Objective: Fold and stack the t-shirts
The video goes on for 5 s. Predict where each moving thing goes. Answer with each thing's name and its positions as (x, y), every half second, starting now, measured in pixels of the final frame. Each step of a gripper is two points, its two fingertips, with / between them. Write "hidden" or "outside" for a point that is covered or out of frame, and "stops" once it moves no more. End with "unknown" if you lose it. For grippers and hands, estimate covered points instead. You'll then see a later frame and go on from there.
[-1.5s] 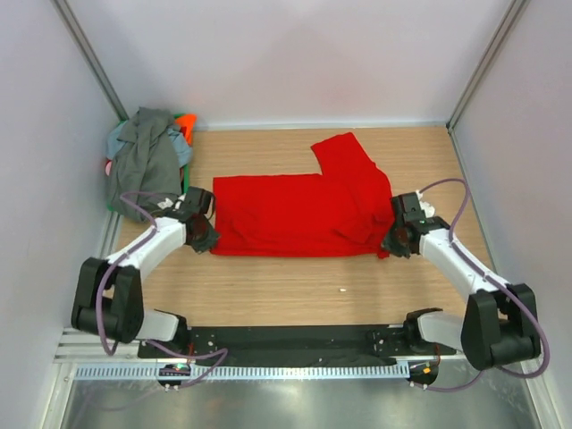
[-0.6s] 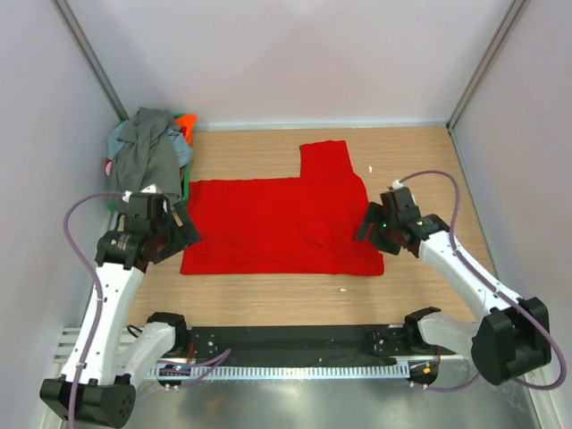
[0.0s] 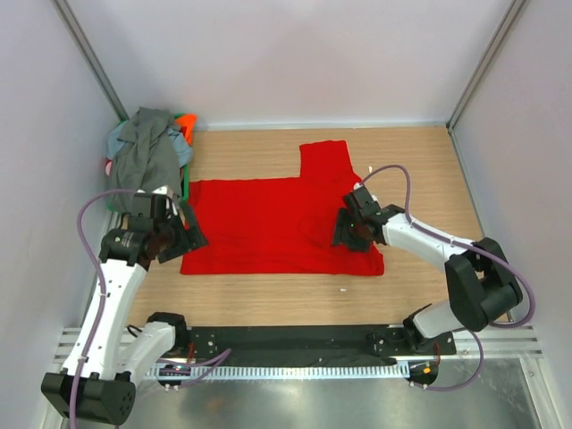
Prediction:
red t-shirt: (289, 221) (289, 221) (289, 221) (289, 221) (289, 221) (290, 221) (306, 221) (320, 221) (326, 222) stops
robot's left gripper: (183, 252)/(207, 242) (183, 252)/(207, 242) (183, 252)/(207, 242) (184, 252)/(206, 242) (184, 252)/(206, 243) (186, 255)/(207, 244) (204, 273)/(219, 264) (214, 277)/(230, 269) (210, 280)/(234, 269) (184, 246)/(218, 241) (184, 247)/(217, 241)
robot's right gripper: (333, 245)/(349, 249) (337, 252)/(345, 254) (337, 233)/(337, 233) (348, 211)/(348, 211) (338, 195)/(361, 203) (366, 219)/(392, 233) (369, 246)/(369, 246) (397, 229)/(424, 243) (387, 189)/(415, 204) (347, 135)/(368, 145) (344, 123)/(361, 134)

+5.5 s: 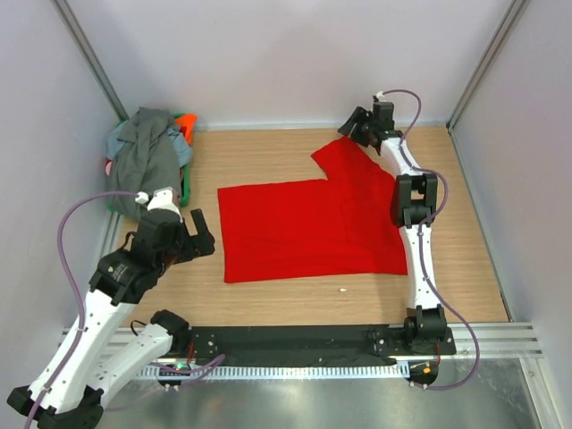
red t-shirt: (326, 222) (326, 222) (326, 223) (326, 223) (326, 223) (326, 223) (326, 223) (327, 223) (324, 232) (325, 237) (327, 238)
robot's left gripper: (179, 245)/(212, 238) (177, 244)/(210, 236) (211, 204)/(237, 195) (212, 188)/(230, 178) (216, 186)/(229, 178) (217, 190)/(228, 183) (223, 190)/(223, 190) (218, 193)/(218, 193) (217, 202)/(217, 202) stops
robot's right gripper: (337, 132)/(349, 139) (342, 144)/(342, 144) (342, 153)/(342, 153) (341, 153)/(341, 153) (342, 151)/(342, 151) (343, 151)/(343, 151) (344, 151)/(344, 151) (355, 150)/(355, 150) (370, 188)/(370, 188) (402, 193)/(402, 193) (417, 218)/(417, 218)

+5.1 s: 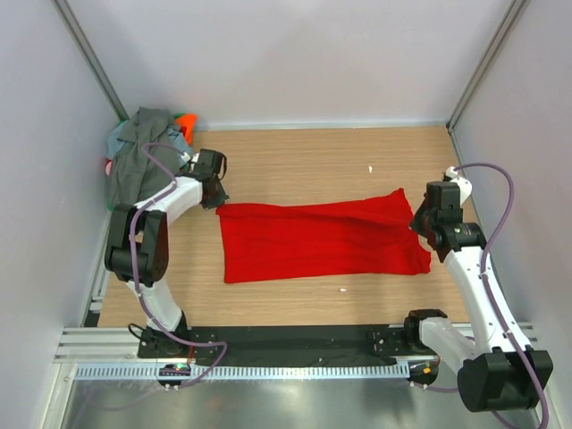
red t-shirt: (327, 239) (330, 241) (330, 241) (325, 236) (311, 230) (299, 245) (299, 245) (298, 241) (292, 225) stops
robot's left gripper: (218, 204)/(218, 204) (202, 222)/(224, 213) (211, 211)/(235, 203) (244, 232)/(265, 229) (283, 292)/(308, 294) (287, 285)/(321, 290) (242, 207)/(268, 201) (259, 172)/(279, 166) (267, 153)/(288, 143) (250, 138)/(276, 125) (228, 273)/(253, 266)
robot's right gripper: (419, 222)/(419, 222) (416, 219)/(442, 237) (395, 225)/(418, 245) (377, 232)/(399, 251) (308, 161)/(330, 169) (314, 167)/(339, 173) (327, 235)/(353, 242) (332, 248)/(352, 251) (331, 250)/(349, 252) (328, 249)/(349, 250) (344, 263)/(364, 269)

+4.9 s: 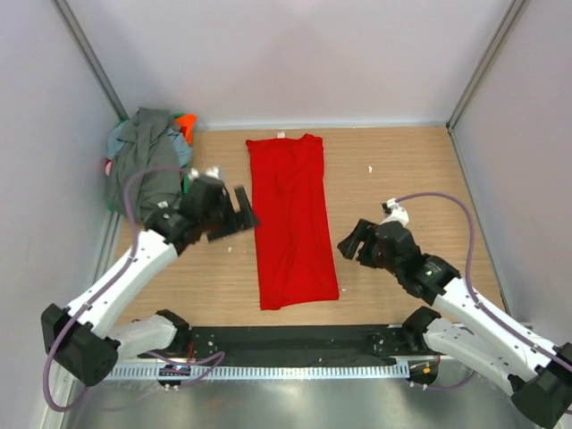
red t-shirt: (291, 221) (291, 221) (291, 221) (291, 226) (290, 232) (289, 225) (287, 210) (286, 204) (286, 201) stops
robot's left gripper: (233, 232)/(259, 223) (237, 298)/(259, 291) (270, 298)/(282, 294) (274, 298)/(276, 297) (271, 311)/(272, 311) (272, 294)/(273, 294) (262, 254)/(263, 254) (259, 229)/(260, 229) (259, 217)/(260, 216) (249, 201)/(266, 197) (227, 186)/(251, 178)
robot's right gripper: (339, 245)/(359, 251) (345, 289)/(361, 294) (334, 289)/(344, 293) (338, 295)/(338, 295) (338, 302)/(338, 302) (327, 286)/(327, 286) (323, 244)/(323, 244) (324, 217)/(324, 217) (322, 202)/(322, 202) (315, 189)/(323, 190) (318, 177)/(342, 181)

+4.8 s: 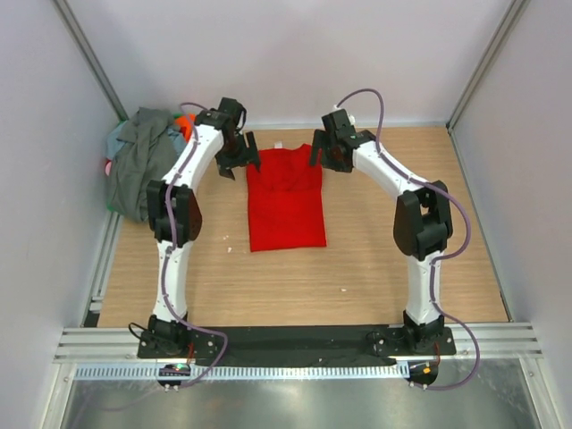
red t-shirt: (285, 198) (285, 198) (285, 198) (285, 198) (285, 198) (286, 202) (287, 217) (284, 237) (280, 231) (279, 224) (281, 215)
robot's left gripper: (237, 178)/(259, 171) (228, 221)/(252, 213) (237, 251)/(258, 241) (241, 251)/(258, 241) (248, 248)/(256, 243) (257, 244)/(257, 244) (258, 267)/(258, 267) (243, 279)/(243, 279) (240, 253)/(240, 253) (238, 233)/(238, 233) (236, 193)/(250, 185)
robot's right gripper: (313, 165)/(335, 169) (320, 219)/(342, 224) (315, 236)/(332, 243) (318, 242)/(322, 244) (318, 244)/(320, 245) (317, 244)/(318, 245) (324, 265)/(325, 265) (326, 281)/(327, 281) (321, 248)/(323, 248) (320, 228)/(322, 228) (306, 166)/(325, 172)

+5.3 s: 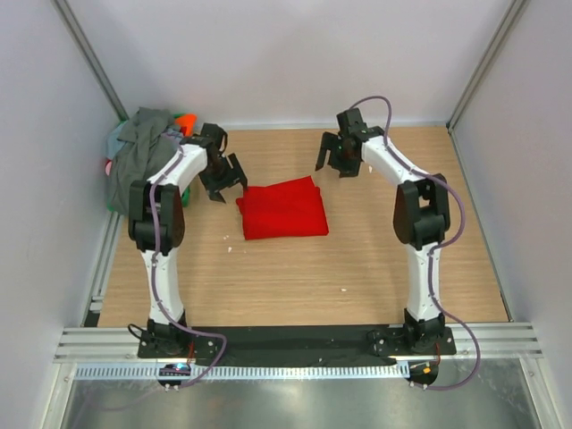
red t-shirt: (282, 210) (282, 210) (282, 210) (283, 210) (284, 211) (284, 210) (273, 218) (270, 220) stops
robot's left gripper: (227, 201)/(247, 190) (226, 213)/(248, 198) (241, 223)/(258, 210) (253, 227)/(270, 218) (253, 240)/(268, 232) (257, 237)/(268, 227) (219, 246)/(242, 233) (230, 234)/(239, 229) (242, 239)/(248, 236) (218, 222)/(244, 213) (184, 245)/(215, 237)
robot's right gripper: (316, 169)/(338, 175) (309, 199)/(329, 205) (314, 223)/(332, 228) (314, 233)/(333, 239) (316, 243)/(334, 249) (318, 247)/(336, 253) (321, 243)/(339, 248) (303, 232)/(304, 233) (296, 237)/(296, 237) (289, 219)/(306, 222) (306, 204)/(325, 208)

